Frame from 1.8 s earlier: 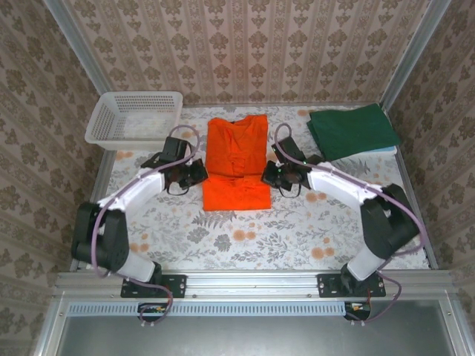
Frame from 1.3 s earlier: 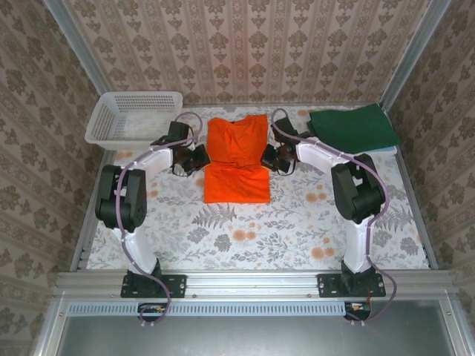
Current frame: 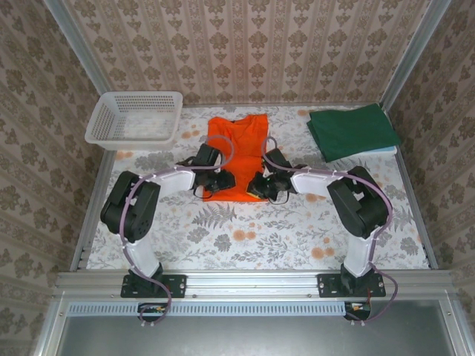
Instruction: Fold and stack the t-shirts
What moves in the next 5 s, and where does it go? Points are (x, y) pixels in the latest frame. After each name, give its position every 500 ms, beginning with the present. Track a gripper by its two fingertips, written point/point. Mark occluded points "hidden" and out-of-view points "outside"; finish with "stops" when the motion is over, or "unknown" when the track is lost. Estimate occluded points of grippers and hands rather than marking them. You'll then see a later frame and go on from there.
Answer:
orange t-shirt: (237, 159) (231, 170) (232, 185) (233, 186) (233, 186) (234, 187) (236, 189) (236, 189) (236, 189) (236, 189) (240, 192)
robot's left gripper: (227, 186)/(233, 184) (221, 204)/(228, 203) (210, 214)/(218, 213) (235, 228)/(238, 228) (224, 234)/(228, 234) (195, 236)/(202, 234) (203, 240)/(212, 236) (206, 240)/(213, 237) (206, 240)/(211, 238) (209, 236)/(209, 236) (210, 235)/(210, 235)
robot's right gripper: (248, 192)/(250, 193) (252, 206)/(254, 207) (253, 223)/(257, 225) (257, 224)/(260, 225) (256, 224)/(259, 225) (254, 224)/(264, 228) (266, 221)/(276, 225) (271, 228)/(279, 231) (273, 229)/(274, 230) (272, 229)/(273, 229) (274, 235)/(275, 235)

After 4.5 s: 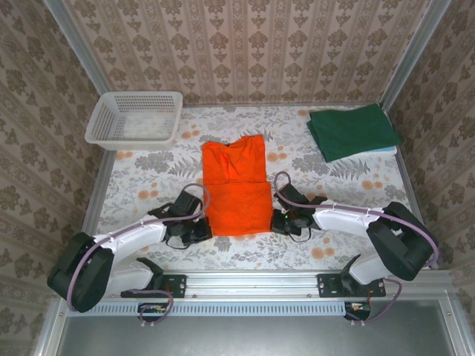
orange t-shirt: (236, 189) (240, 192) (244, 204) (244, 192) (242, 182) (242, 172) (242, 170) (242, 172) (240, 181) (238, 192) (238, 192)
robot's left gripper: (209, 236)/(209, 236) (210, 236)/(210, 236) (209, 244)/(209, 244) (213, 205)/(213, 205) (214, 167)/(214, 167) (215, 135)/(219, 133) (218, 139)/(227, 134) (231, 180)/(237, 178) (231, 195)/(236, 194) (213, 207)/(226, 204) (189, 192)/(207, 186)
robot's right gripper: (272, 229)/(273, 229) (274, 235)/(275, 235) (280, 247)/(281, 247) (280, 216)/(280, 216) (273, 177)/(273, 177) (275, 152)/(280, 157) (271, 154)/(278, 159) (254, 190)/(257, 191) (260, 200)/(262, 201) (274, 209)/(285, 214) (264, 183)/(283, 187)

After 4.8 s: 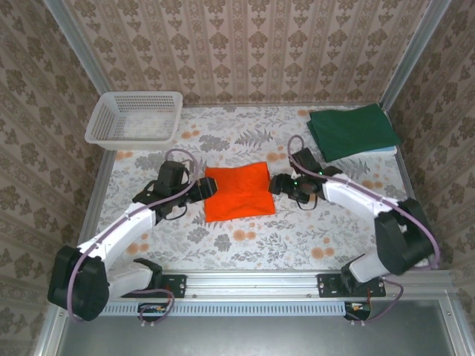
orange t-shirt: (238, 192) (238, 192) (238, 193) (245, 188) (278, 166) (305, 143) (321, 129) (335, 119) (344, 123) (350, 127) (350, 127)
robot's left gripper: (196, 191)/(213, 186) (194, 197)/(209, 192) (198, 201)/(211, 197) (195, 197)/(208, 193) (195, 198)/(208, 193) (196, 198)/(209, 193) (198, 197)/(211, 192) (199, 198)/(211, 192) (201, 203)/(214, 197) (200, 202)/(217, 194) (193, 193)/(215, 190)
robot's right gripper: (272, 190)/(290, 196) (258, 184)/(275, 186) (259, 189)/(268, 189) (264, 184)/(266, 184) (295, 152)/(297, 152) (322, 127)/(323, 126) (334, 111)/(335, 110) (350, 94)/(351, 93) (366, 109)/(367, 109) (367, 105)/(393, 106) (328, 99)/(356, 101)

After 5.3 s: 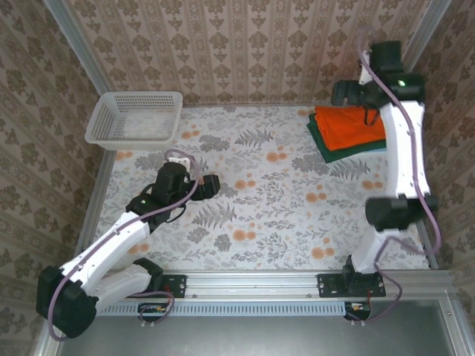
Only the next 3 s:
robot's left gripper: (190, 182)/(215, 180) (167, 152)/(195, 149) (114, 184)/(138, 170) (125, 180)/(150, 173) (147, 176)/(172, 176) (143, 167)/(169, 167) (143, 167)/(169, 167)
robot's right gripper: (338, 97)/(370, 100) (332, 167)/(359, 173) (340, 165)/(366, 175) (324, 164)/(349, 168) (320, 168)/(345, 168) (318, 160)/(344, 161) (318, 162)/(343, 163)

